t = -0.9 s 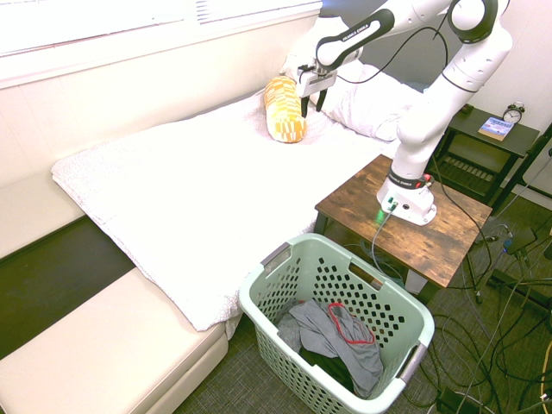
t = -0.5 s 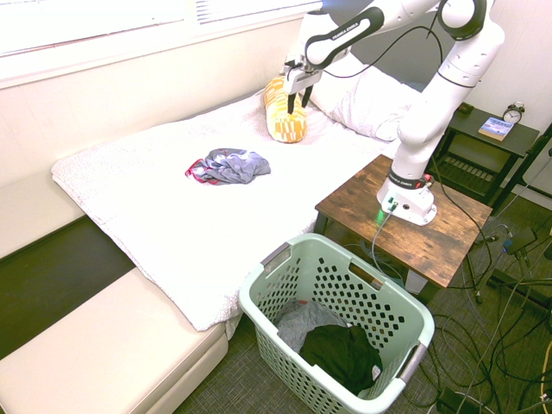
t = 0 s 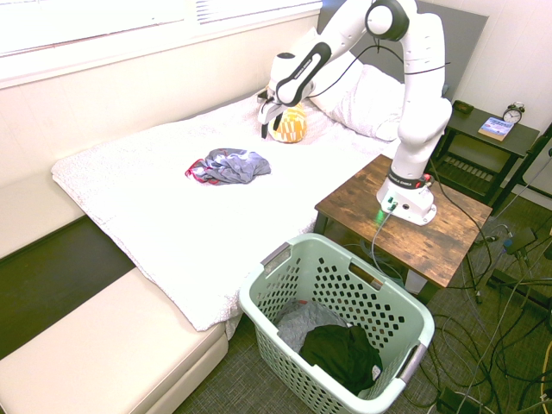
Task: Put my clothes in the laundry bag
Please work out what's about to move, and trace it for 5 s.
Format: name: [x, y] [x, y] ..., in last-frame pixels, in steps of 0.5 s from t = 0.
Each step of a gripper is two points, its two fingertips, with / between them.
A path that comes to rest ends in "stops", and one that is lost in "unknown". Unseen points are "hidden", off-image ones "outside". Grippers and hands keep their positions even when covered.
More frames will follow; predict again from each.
grey shirt with red trim: [229, 167] [229, 167] [229, 167] [229, 167] [229, 167] [229, 167] [227, 166] [223, 162] [219, 163] [223, 176] [287, 225]
robot gripper: [264, 138]/[275, 130] [251, 163]/[262, 155] [246, 173]/[254, 165] [245, 172]/[252, 166] [245, 171]/[249, 168] [245, 171]/[247, 169] [237, 157]/[239, 156] [224, 138]/[226, 136] [218, 136]/[219, 134] [227, 153]/[228, 151] [307, 204]/[308, 201]

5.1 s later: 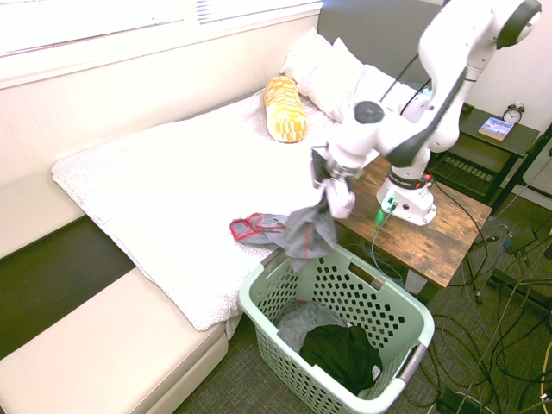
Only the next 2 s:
grey shirt with red trim: [295, 231] [381, 264] [385, 285] [366, 323] [357, 339]
robot gripper: [317, 210]/[318, 208] [413, 233]/[412, 231] [406, 237]/[405, 235] [403, 241]/[401, 233] [351, 208]/[353, 195]

